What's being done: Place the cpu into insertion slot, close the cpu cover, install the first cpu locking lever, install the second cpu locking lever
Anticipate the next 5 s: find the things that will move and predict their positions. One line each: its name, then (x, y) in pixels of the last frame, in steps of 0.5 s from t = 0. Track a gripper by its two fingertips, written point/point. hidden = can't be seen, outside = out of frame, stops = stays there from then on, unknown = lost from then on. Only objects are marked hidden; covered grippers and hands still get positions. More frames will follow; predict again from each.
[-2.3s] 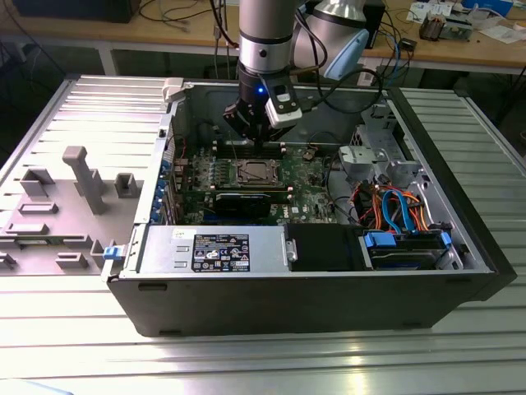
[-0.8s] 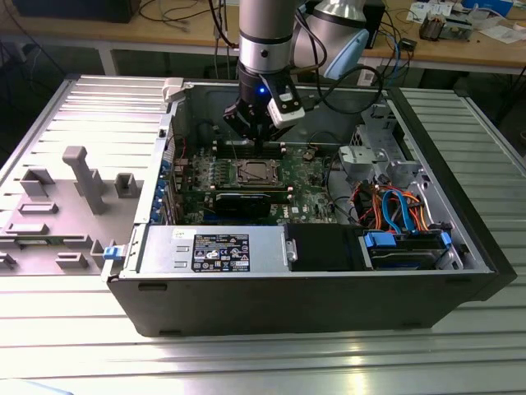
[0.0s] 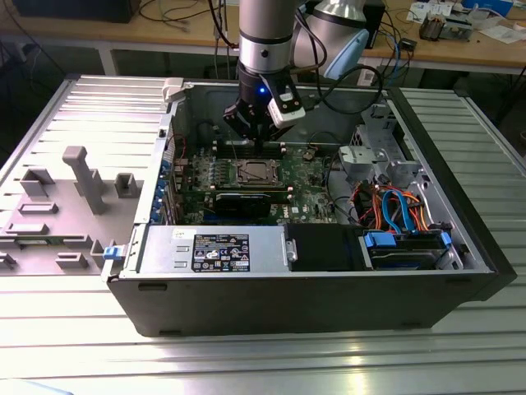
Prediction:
gripper: (259, 154)/(258, 154) (259, 154)/(258, 154) (257, 154)/(257, 154) (253, 154)/(253, 154) (250, 154)/(250, 154) (247, 154)/(247, 154) (243, 154)/(243, 153) (240, 153)/(240, 153) (234, 153)/(234, 153) (227, 153)/(226, 153) (225, 153)/(225, 153)

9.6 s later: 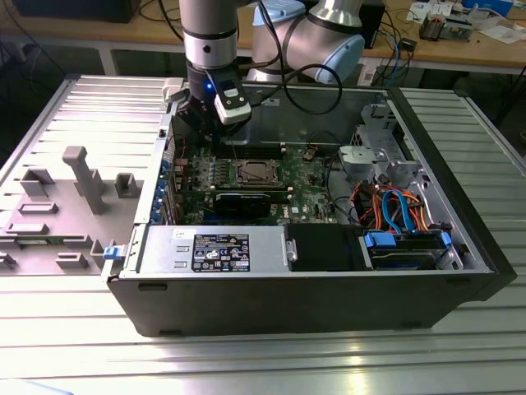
metal CPU locking lever: (233, 146) (233, 146) (233, 146) (233, 146) (233, 146) (233, 146) (234, 146) (235, 146) (237, 147) (239, 147) (246, 150)
gripper: (218, 150)/(218, 150) (218, 148)/(218, 148) (219, 146)/(218, 146) (219, 144)/(219, 144) (219, 142)/(219, 142) (222, 140)/(222, 140) (226, 140)/(226, 140) (229, 140)/(229, 140) (232, 141)/(232, 141) (235, 141)/(235, 141) (239, 141)/(238, 141)

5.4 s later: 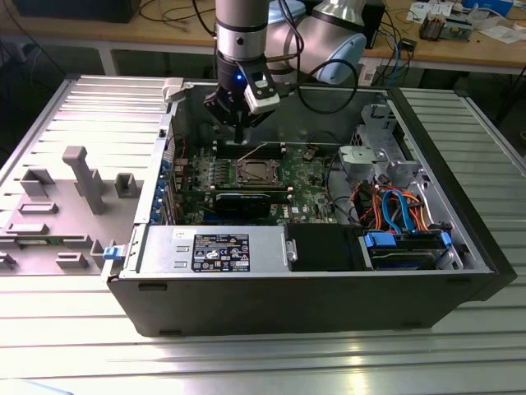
gripper: (240, 141)/(239, 141) (240, 141)/(240, 141) (240, 142)/(240, 142) (241, 144)/(241, 144) (241, 146)/(241, 146) (241, 147)/(241, 147) (241, 150)/(241, 150) (241, 151)/(241, 151) stops

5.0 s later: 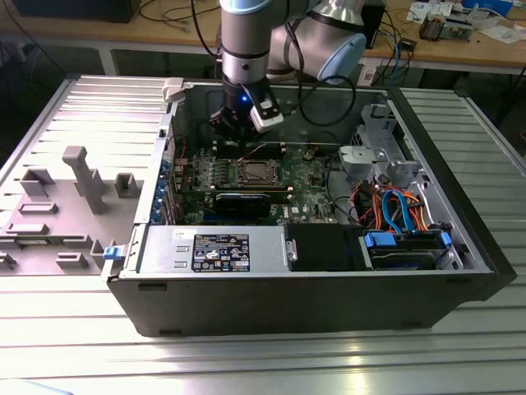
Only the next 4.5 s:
gripper: (242, 154)/(242, 154) (244, 155)/(244, 155) (244, 155)/(244, 155) (245, 156)/(245, 156) (247, 156)/(247, 156) (249, 156)/(249, 156) (253, 157)/(253, 157) (255, 157)/(254, 157) (257, 157)/(256, 157) (259, 158)/(259, 158)

